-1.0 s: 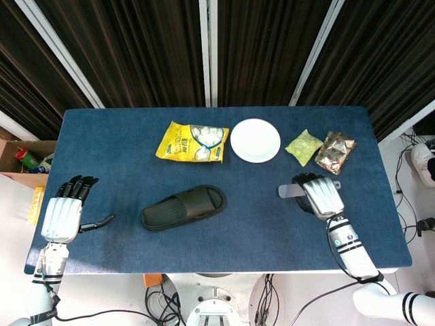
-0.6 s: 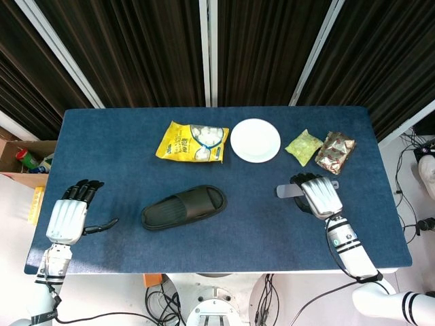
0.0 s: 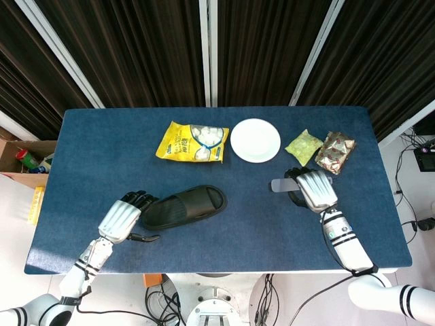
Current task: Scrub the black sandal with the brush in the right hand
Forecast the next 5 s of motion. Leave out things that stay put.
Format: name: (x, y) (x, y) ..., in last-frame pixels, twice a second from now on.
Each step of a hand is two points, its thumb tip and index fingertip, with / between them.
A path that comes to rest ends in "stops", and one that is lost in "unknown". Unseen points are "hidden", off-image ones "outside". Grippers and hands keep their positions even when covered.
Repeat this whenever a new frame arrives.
gray brush: (299, 183) (269, 180) (240, 185) (222, 196) (213, 192) (206, 183) (201, 177) (216, 194) (213, 191) (211, 182) (211, 180)
left robot hand: (160, 236)/(158, 199) (167, 241)/(168, 206) (165, 239)/(167, 206) (163, 236)/(167, 206) stops
right robot hand: (289, 191)/(285, 173) (260, 188)/(255, 170) (231, 195)/(224, 177) (214, 205)/(206, 185) (206, 203)/(196, 184) (198, 194)/(188, 177) (193, 187)/(183, 170) (209, 205)/(200, 186) (206, 201)/(196, 184) (203, 192)/(192, 175) (204, 190)/(193, 173)

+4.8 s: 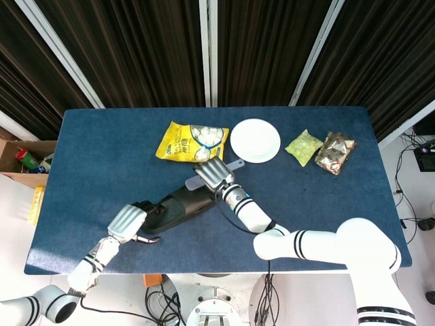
gray brush: (213, 175) (209, 188) (206, 191) (208, 182) (219, 176) (262, 189) (285, 201) (285, 204) (286, 205) (284, 203) (283, 200)
left robot hand: (160, 238)/(164, 207) (161, 237)/(165, 207) (161, 237)/(165, 207) (160, 237)/(164, 207) (161, 239)/(165, 208) (155, 230)/(157, 197) (142, 220)/(141, 186) (137, 217)/(134, 184) (134, 218)/(131, 185) (128, 217)/(122, 184) (122, 217)/(114, 184)
right robot hand: (205, 185)/(194, 168) (202, 198)/(191, 179) (199, 201)/(188, 182) (200, 192)/(189, 174) (211, 186)/(201, 168) (254, 200)/(244, 182) (277, 211)/(268, 193) (277, 214)/(267, 196) (289, 217)/(284, 196) (320, 222)/(324, 190) (350, 226)/(364, 185)

